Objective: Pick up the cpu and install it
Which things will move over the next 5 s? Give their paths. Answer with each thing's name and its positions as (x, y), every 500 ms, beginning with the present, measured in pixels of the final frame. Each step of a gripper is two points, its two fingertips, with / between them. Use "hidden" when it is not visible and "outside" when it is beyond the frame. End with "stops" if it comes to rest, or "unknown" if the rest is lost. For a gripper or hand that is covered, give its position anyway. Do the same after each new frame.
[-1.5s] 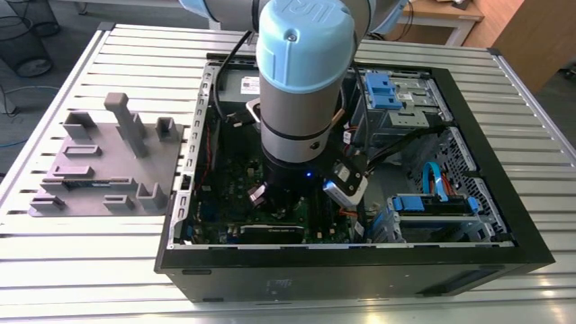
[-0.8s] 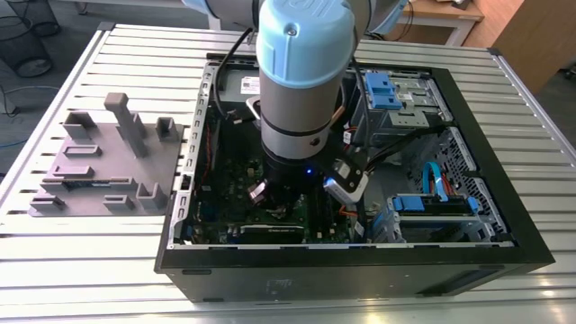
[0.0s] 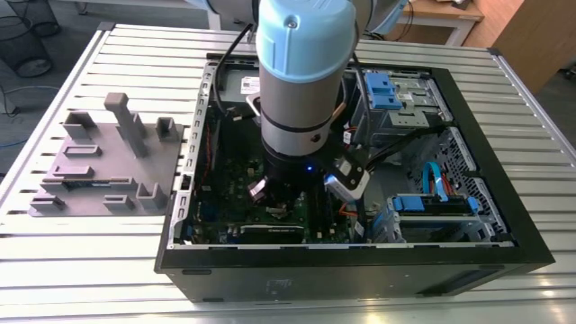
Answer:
gripper: (293, 212)/(293, 213) (293, 212)/(293, 212) (293, 211)/(293, 211) (294, 210)/(293, 210) (294, 209)/(293, 209) (294, 208)/(294, 208) (294, 207)/(294, 207) (294, 206)/(294, 206) (294, 204)/(294, 204) stops

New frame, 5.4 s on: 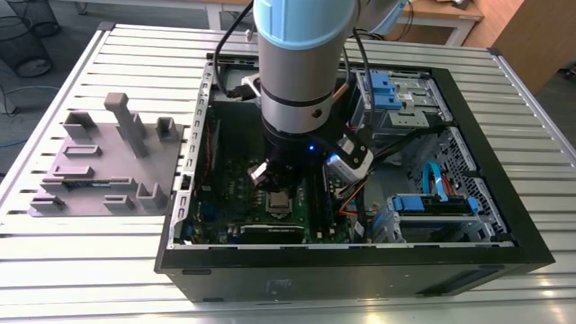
thin metal socket lever: (293, 190) (293, 189) (293, 188) (293, 186) (293, 185) (293, 184) (293, 183) (293, 182) stops
gripper: (295, 199)/(295, 199) (295, 197)/(295, 197) (296, 194)/(295, 194) (296, 192)/(296, 192) (296, 190)/(296, 190) (297, 188)/(296, 188) (297, 185)/(297, 185) (297, 183)/(297, 183) (297, 181)/(297, 181) stops

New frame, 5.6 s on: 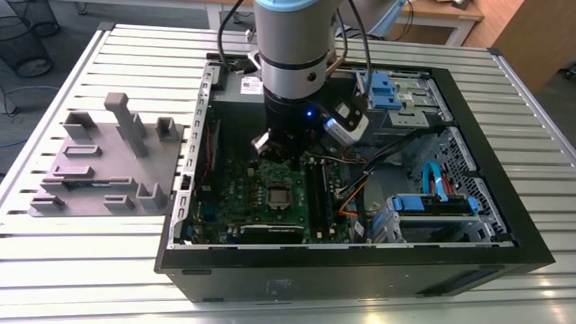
metal CPU socket load plate: (279, 193) (279, 192) (279, 190) (279, 188) (279, 185) (279, 183) (279, 181) (279, 179) stops
gripper: (298, 172)/(298, 173) (298, 171)/(298, 171) (298, 169)/(298, 169) (298, 167)/(298, 167) (298, 166)/(298, 166) (299, 164)/(298, 164) (299, 163)/(298, 163) (299, 161)/(299, 161) stops

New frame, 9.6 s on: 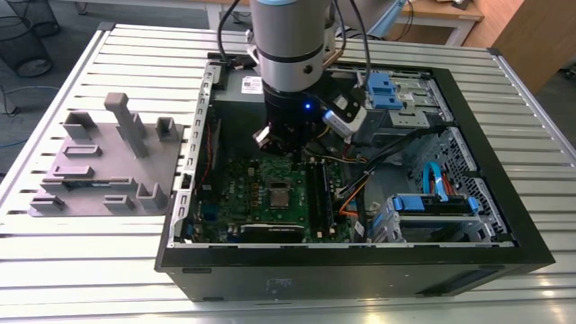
metal CPU socket load plate: (279, 179) (279, 179) (279, 179) (279, 179) (279, 179) (279, 178) (279, 179) (279, 186) (279, 192) (279, 198) (279, 198)

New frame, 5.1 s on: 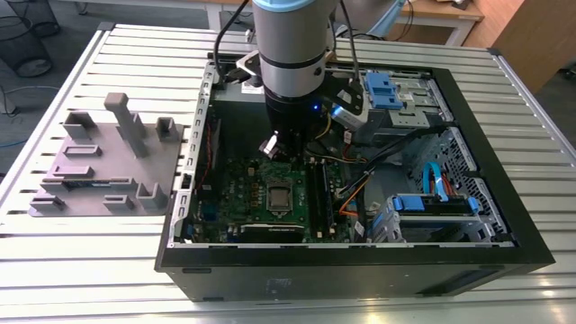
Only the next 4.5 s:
gripper: (300, 170)/(299, 170) (300, 171)/(300, 172) (300, 176)/(300, 176) (298, 180)/(298, 181) (296, 182)/(296, 183) (296, 181)/(295, 182) (296, 181)/(296, 181) (296, 181)/(296, 181) (296, 178)/(296, 178) (297, 174)/(296, 174)

